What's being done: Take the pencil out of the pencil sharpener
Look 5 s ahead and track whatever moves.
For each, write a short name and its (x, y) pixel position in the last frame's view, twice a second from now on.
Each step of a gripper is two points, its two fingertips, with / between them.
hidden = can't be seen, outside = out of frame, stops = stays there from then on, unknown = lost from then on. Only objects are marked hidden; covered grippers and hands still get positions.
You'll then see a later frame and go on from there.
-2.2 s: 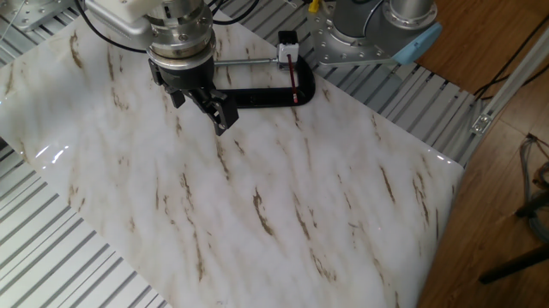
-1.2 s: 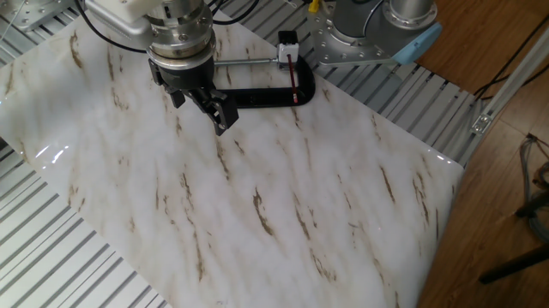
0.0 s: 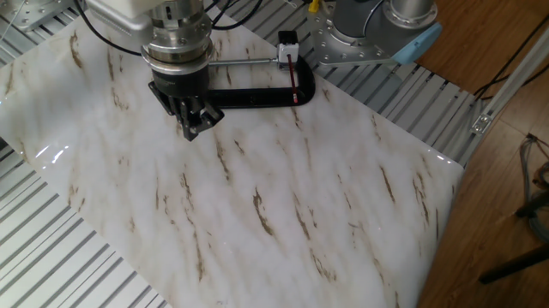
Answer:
gripper: (193, 135)/(192, 135) (194, 133)/(194, 133) (200, 128)/(200, 128) (200, 133)/(200, 133) (199, 130)/(198, 130) (219, 121)/(218, 121) (243, 111)/(242, 111) (254, 102)/(242, 99) (264, 95)/(249, 93) (277, 84)/(260, 82) (279, 82)/(263, 81)

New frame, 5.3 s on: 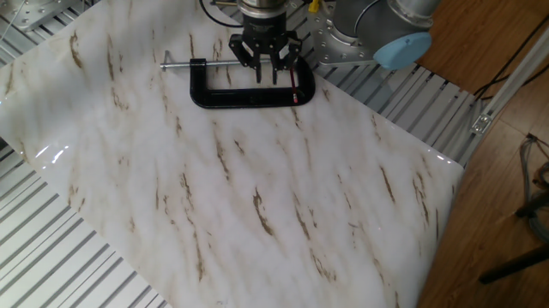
gripper: (277, 81)/(261, 80) (275, 79)/(258, 78) (283, 81)/(266, 79) (297, 97)/(281, 96) (298, 100)/(283, 98) (296, 99)/(281, 97) (295, 95)/(281, 93) (293, 95)/(280, 93) (289, 95)/(277, 93) (287, 96)/(275, 94) (284, 100)/(272, 98)

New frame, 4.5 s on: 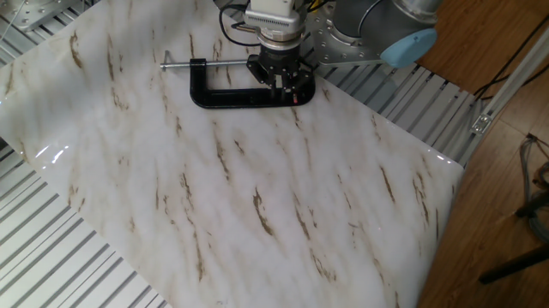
gripper: (286, 96)/(275, 94) (284, 100)/(272, 98) (280, 103)/(269, 101) (280, 100)/(270, 98) (279, 100)/(269, 98) (278, 100)/(268, 98) (288, 87)/(278, 85) (301, 82)/(290, 80) (304, 82)/(291, 80) (304, 86)/(290, 84) (303, 89)/(292, 87)

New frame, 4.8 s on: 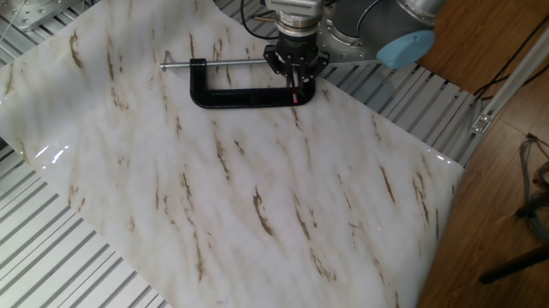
red pencil: (293, 78) (293, 78) (292, 78) (291, 80) (290, 83) (289, 86) (288, 92) (272, 90) (254, 82) (258, 82) (258, 86)
gripper: (304, 87)/(290, 86) (303, 90)/(292, 88) (298, 91)/(293, 90) (292, 92)/(291, 92) (290, 96)/(290, 96) (289, 101)/(289, 101) (293, 106)/(293, 106) (273, 106)/(273, 106) (244, 98)/(244, 98) (251, 97)/(251, 96) (238, 105)/(238, 104)

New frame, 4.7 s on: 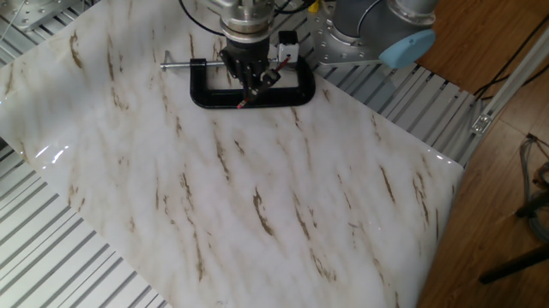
red pencil: (263, 83) (254, 88) (244, 94) (234, 104) (229, 109) (229, 109) (229, 109) (226, 97) (216, 116) (206, 135) (205, 143)
gripper: (252, 98)/(251, 97) (232, 108)/(232, 107) (224, 114)/(224, 114) (222, 117)/(221, 117) (216, 124)/(216, 124) (221, 107)/(220, 106) (219, 104)/(219, 103) (216, 109)/(215, 109) (194, 125)/(194, 125) (190, 147)/(189, 147) (189, 159)/(189, 159)

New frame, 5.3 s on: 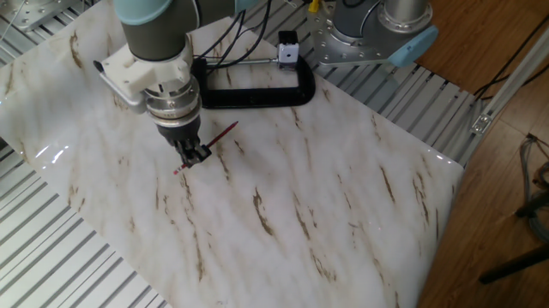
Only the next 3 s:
gripper: (193, 166)/(189, 162) (196, 168)/(188, 162) (195, 166)/(190, 162) (192, 159)/(192, 158) (188, 143)/(188, 143) (184, 123)/(184, 123) (182, 118)/(182, 118)

